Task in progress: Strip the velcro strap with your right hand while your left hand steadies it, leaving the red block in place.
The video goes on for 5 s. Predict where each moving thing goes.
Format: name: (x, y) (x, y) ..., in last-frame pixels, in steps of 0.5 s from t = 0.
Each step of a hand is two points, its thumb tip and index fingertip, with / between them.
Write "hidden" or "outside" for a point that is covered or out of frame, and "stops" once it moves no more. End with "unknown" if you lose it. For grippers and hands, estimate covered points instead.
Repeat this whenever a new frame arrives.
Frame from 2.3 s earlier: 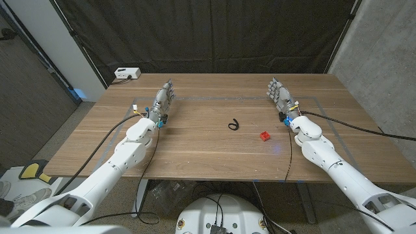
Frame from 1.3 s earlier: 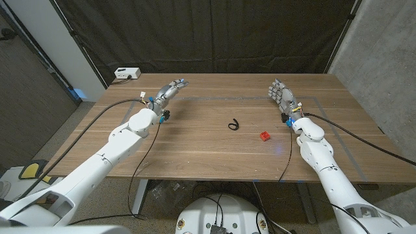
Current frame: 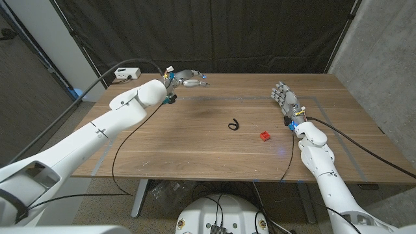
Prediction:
left robot hand: (209, 84)/(205, 77) (214, 89)/(212, 82) (218, 95)/(214, 87) (220, 100)/(217, 92) (224, 108)/(222, 99) (226, 112)/(224, 103) (227, 113)/(226, 106) (227, 116)/(228, 110) (228, 120)/(229, 114) (227, 122)/(229, 117) (227, 123)/(230, 119)
right robot hand: (279, 90)/(280, 82) (281, 91)/(282, 82) (283, 91)/(284, 82) (285, 92)/(286, 83) (286, 93)/(288, 84) (288, 95)/(290, 85) (289, 96)/(290, 87) (290, 98)/(292, 89) stops

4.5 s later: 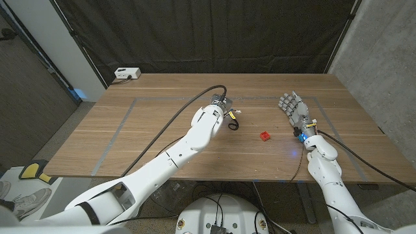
black velcro strap: (234, 125) (234, 125) (234, 125) (234, 125) (233, 125) (233, 122) (232, 116) (232, 110) (234, 104) (237, 98) (242, 93)
left robot hand: (227, 122)/(229, 117) (227, 123)/(230, 119) (228, 124)/(231, 120) (228, 125)/(231, 121) (228, 125)/(231, 122) (228, 123)/(231, 120) (228, 117)/(230, 114) (229, 112)/(230, 108) (230, 105)/(231, 102) (234, 99)/(233, 96) (238, 95)/(238, 92)
right robot hand: (292, 100)/(293, 91) (293, 100)/(294, 91) (293, 100)/(295, 91) (294, 100)/(296, 91) (295, 100)/(297, 91) (296, 100)/(298, 91) (296, 99)/(298, 89) (296, 98)/(298, 88) (293, 97)/(295, 86) (287, 95)/(289, 84) (283, 91)/(281, 83)

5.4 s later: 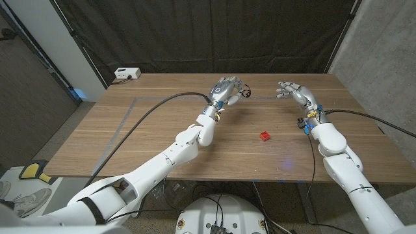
black velcro strap: (246, 92) (252, 91) (257, 92) (259, 93) (260, 93) (259, 91) (259, 91) (261, 90) (262, 91) (260, 92) (257, 93)
left robot hand: (241, 94)/(242, 90) (248, 91)/(249, 89) (252, 91)/(252, 89) (255, 91)/(254, 89) (256, 91)/(255, 88) (255, 90)/(255, 87) (254, 89)/(254, 87) (256, 89)/(257, 86) (257, 91)/(258, 87) (255, 93)/(256, 88) (253, 95)/(255, 89)
right robot hand: (282, 90)/(279, 83) (282, 90)/(280, 85) (282, 89)/(282, 85) (280, 88)/(281, 85) (278, 88)/(280, 86) (277, 87)/(279, 86) (273, 86)/(272, 88) (268, 88)/(267, 90) (266, 88)/(265, 89) (265, 88)/(263, 90) (263, 88)/(262, 90)

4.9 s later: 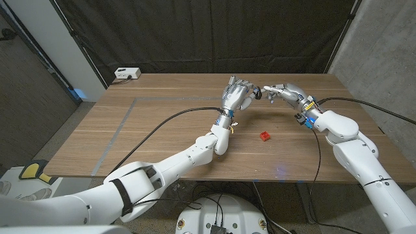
black velcro strap: (257, 93) (256, 94) (259, 94) (258, 93) (257, 91) (256, 88) (258, 86) stops
left robot hand: (254, 94)/(255, 89) (253, 96)/(255, 89) (254, 96)/(255, 90) (254, 95)/(255, 89) (253, 93)/(254, 88) (251, 89)/(252, 86) (253, 92)/(252, 90) (255, 96)/(253, 94) (253, 88)/(257, 88) (255, 83)/(259, 81) (256, 85)/(259, 82)
right robot hand: (264, 88)/(262, 90) (261, 91)/(260, 90) (261, 90)/(257, 89) (260, 89)/(257, 87) (259, 88)/(257, 85) (259, 86)/(256, 83) (259, 84)/(258, 81) stops

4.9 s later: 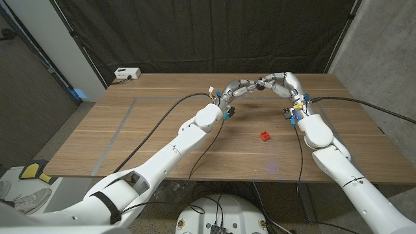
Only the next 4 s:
black velcro strap: (261, 85) (259, 85) (259, 86) (259, 87) (259, 88) (258, 87) (261, 83) (266, 77) (266, 75)
right robot hand: (259, 83)/(259, 79) (258, 82)/(259, 79) (257, 81)/(258, 79) (257, 80)/(258, 78) (257, 79)/(258, 77) (257, 77)/(259, 75) (261, 75)/(262, 73) (265, 71)/(266, 69) (265, 69)/(267, 68)

